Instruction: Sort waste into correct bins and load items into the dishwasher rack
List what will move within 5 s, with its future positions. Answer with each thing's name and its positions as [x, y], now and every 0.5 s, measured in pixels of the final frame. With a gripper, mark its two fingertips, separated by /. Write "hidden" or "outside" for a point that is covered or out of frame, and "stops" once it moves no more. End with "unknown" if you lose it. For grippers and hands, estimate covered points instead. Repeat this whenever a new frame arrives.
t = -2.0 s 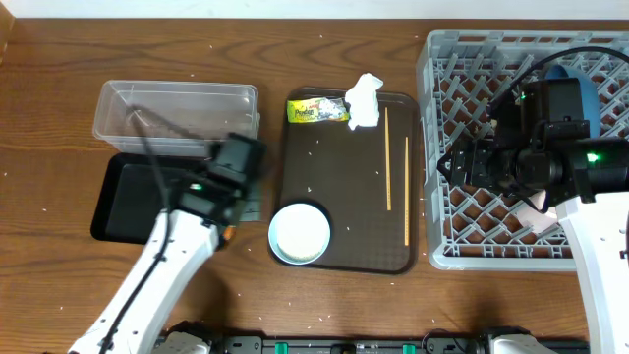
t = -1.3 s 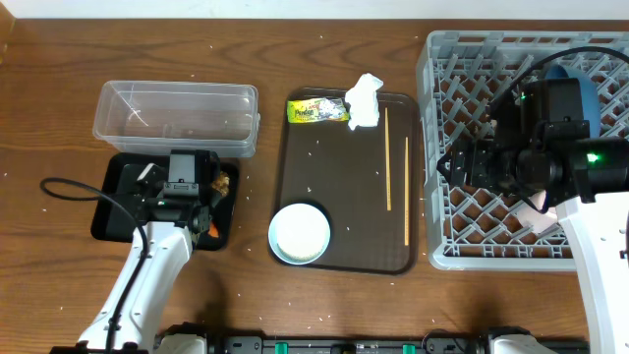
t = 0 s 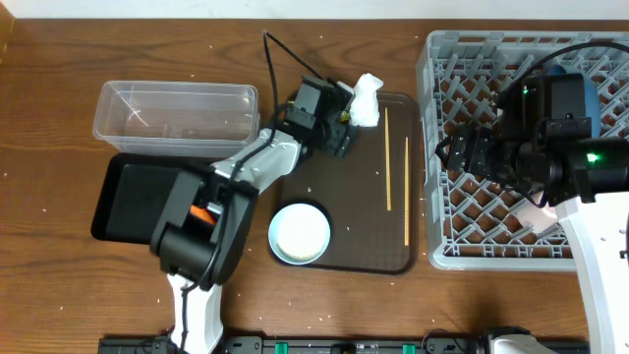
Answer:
yellow-green foil snack wrapper: [319, 111] [322, 122] [325, 127] [324, 134] [320, 144] [246, 99] hidden hidden [189, 126] stops
robot's left gripper: [321, 116]/[349, 131] [330, 123]/[331, 123] [303, 91]/[329, 104] [331, 121]/[352, 134] [330, 126]/[330, 127] [265, 87]/[266, 87] [190, 81]/[219, 61] [305, 68]/[336, 75] [354, 97]/[380, 112] [362, 114]/[375, 122] [362, 122]/[363, 123]
robot's right gripper: [440, 150]/[485, 162] [440, 154]/[485, 166] [440, 158]/[485, 171] [440, 161]/[486, 174] stops

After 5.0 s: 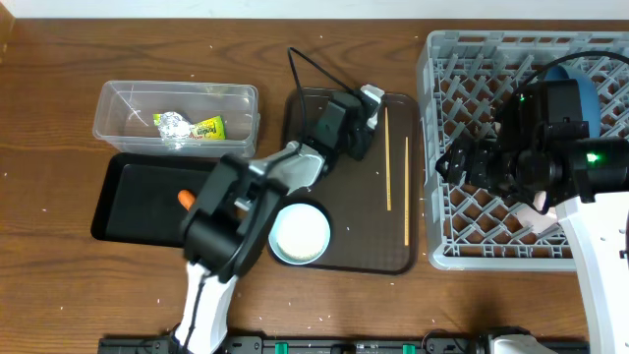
crumpled white napkin: [365, 109] hidden [217, 131] [213, 130] stops
small light blue bowl: [299, 233] [299, 233] [299, 233] [299, 233] [299, 233] [299, 233] [297, 231] [293, 229] [290, 226] [257, 207] [179, 191]
robot's left gripper: [362, 122]/[363, 123] [244, 101]/[245, 101] [185, 127]/[228, 111] [232, 181]/[283, 185] [302, 225]/[330, 236] [315, 242]/[326, 247] [315, 238]/[322, 242] [317, 237]/[320, 239] [312, 241]/[313, 242] [279, 211]/[281, 211] [201, 175]/[202, 174]
robot's right gripper: [440, 166]/[486, 179] [440, 166]/[486, 179] [440, 165]/[486, 178] [443, 151]/[493, 164] [459, 132]/[510, 151] [459, 135]/[509, 155] [459, 137]/[509, 156] stops

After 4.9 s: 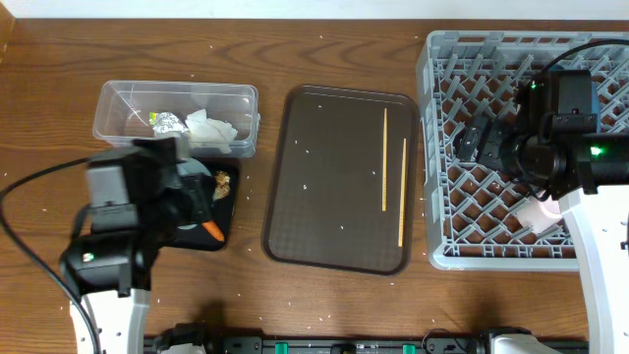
small light blue bowl: [182, 194] [170, 181] [171, 182] [173, 184] [173, 185] [173, 184] [170, 182] [169, 174] [179, 172] [281, 157] [388, 132]
robot's left gripper: [210, 180]/[211, 180] [182, 176]/[182, 176] [186, 182]/[186, 182] [183, 179]/[183, 180] [183, 179]/[183, 179] [181, 177]/[181, 177] [178, 174]/[178, 174] [178, 167]/[178, 167] [187, 165]/[187, 165] [296, 157]/[296, 158] [400, 127]/[400, 128]
robot's right gripper: [458, 140]/[509, 159] [458, 142]/[509, 160] [458, 143]/[509, 162] [458, 143]/[509, 162] [458, 144]/[509, 162] [458, 144]/[509, 163] [458, 144]/[509, 163] [458, 145]/[509, 163] [458, 144]/[509, 162] [458, 142]/[509, 161] [518, 134]/[563, 168]

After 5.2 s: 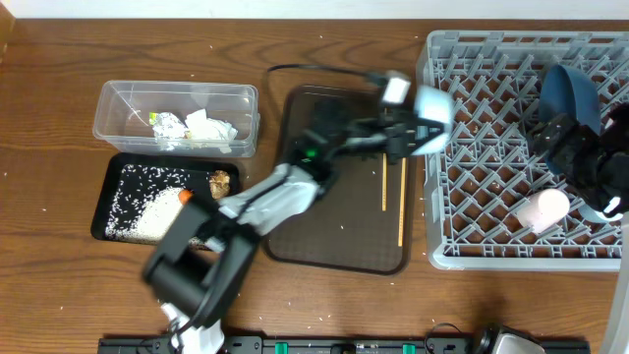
small light blue bowl: [431, 120] [450, 139] [442, 142] [442, 142] [442, 140] [442, 140] [442, 140] hidden [442, 142] stops
wooden chopstick: [384, 159] [384, 159] [384, 159] [384, 159] [384, 159] [384, 159] [377, 159] [377, 148] [432, 122] [509, 134] [500, 149]
robot's left gripper: [452, 123]/[452, 123] [463, 129]/[467, 129] [430, 115]/[442, 106] [369, 107]/[395, 91] [191, 165]/[240, 145] [132, 214]/[187, 187] stops
robot's right gripper: [530, 136]/[570, 174] [522, 143]/[563, 178] [522, 143]/[564, 178] [504, 143]/[542, 164] [368, 172]/[405, 167] [356, 163]/[388, 167] [373, 161]/[382, 163] [376, 153]/[376, 153] [452, 125]/[452, 125] [506, 136]/[506, 136] [499, 139]/[517, 138]

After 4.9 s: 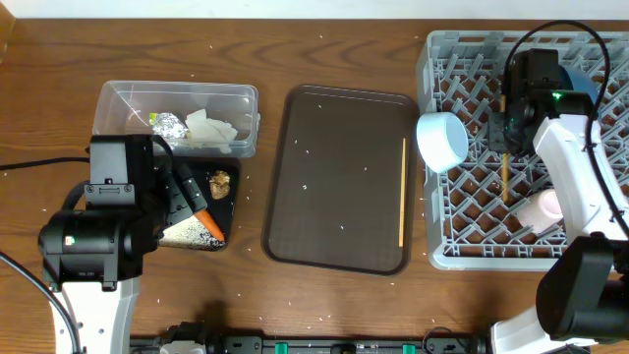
wooden chopstick: [504, 147] [486, 157] stops
wooden chopstick: [402, 192] [402, 192] [402, 192] [402, 192] [402, 192] [400, 191] [392, 189] [384, 186] [375, 184] [456, 127] [521, 127]
robot's right gripper: [504, 139]/[518, 138] [417, 125]/[445, 117] [363, 165]/[384, 162] [376, 189]/[396, 188] [386, 191]/[405, 190] [383, 190]/[399, 190] [379, 189]/[395, 187] [388, 189]/[399, 188] [373, 183]/[373, 183] [435, 125]/[435, 125] [539, 126]/[539, 126]

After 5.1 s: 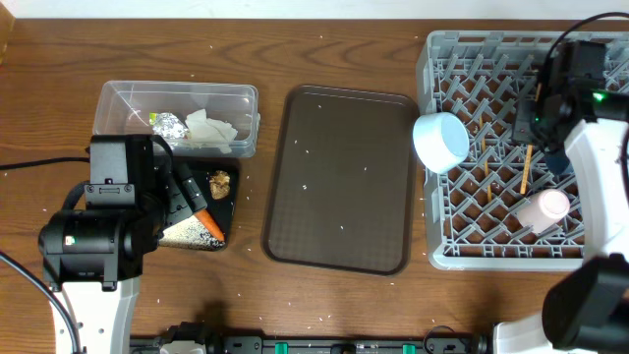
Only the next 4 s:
wooden chopstick: [532, 131] [503, 143] hidden hidden [486, 156] stops
robot's right gripper: [533, 129]/[533, 129] [503, 116]/[530, 118] [434, 121]/[480, 108] [393, 164]/[442, 135] [489, 166]/[566, 149] [483, 191]/[551, 184] [463, 195]/[524, 188] [452, 204]/[508, 196] [451, 205]/[507, 196]

